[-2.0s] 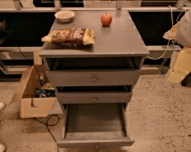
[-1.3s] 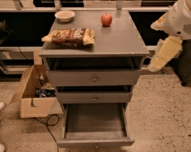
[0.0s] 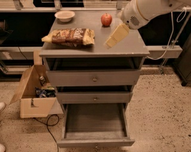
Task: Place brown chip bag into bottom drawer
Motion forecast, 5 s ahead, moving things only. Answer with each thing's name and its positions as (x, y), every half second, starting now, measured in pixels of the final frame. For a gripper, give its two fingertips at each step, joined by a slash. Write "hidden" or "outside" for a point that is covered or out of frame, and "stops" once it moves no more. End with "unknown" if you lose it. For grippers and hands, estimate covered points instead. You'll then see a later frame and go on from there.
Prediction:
brown chip bag: (70, 37) (70, 37) (70, 37) (70, 37) (70, 37) (70, 37) (70, 37) (73, 36) (81, 37) (89, 38) (95, 42)
robot gripper: (106, 47)/(117, 15) (93, 47)/(102, 15) (84, 48)/(92, 17) (77, 49)/(86, 21) (70, 50)/(79, 25) (70, 49)/(79, 26) (71, 46)/(76, 33) (75, 41)/(78, 34) (84, 41)/(88, 34) (92, 41)/(98, 34) (98, 45)/(104, 37)

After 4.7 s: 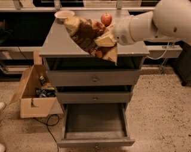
brown chip bag: (92, 39) (97, 44) (106, 61) (114, 82) (116, 101) (113, 109) (110, 111) (108, 117) (106, 121) (104, 124) (101, 126)
robot gripper: (95, 42)/(101, 34) (99, 46)/(105, 38) (108, 63)/(114, 55) (117, 84)/(121, 77) (118, 103)/(121, 97) (114, 110)/(118, 105) (112, 113)/(116, 108) (109, 118)/(112, 113) (107, 122)/(110, 117) (105, 124)/(108, 120) (103, 125)/(106, 120)

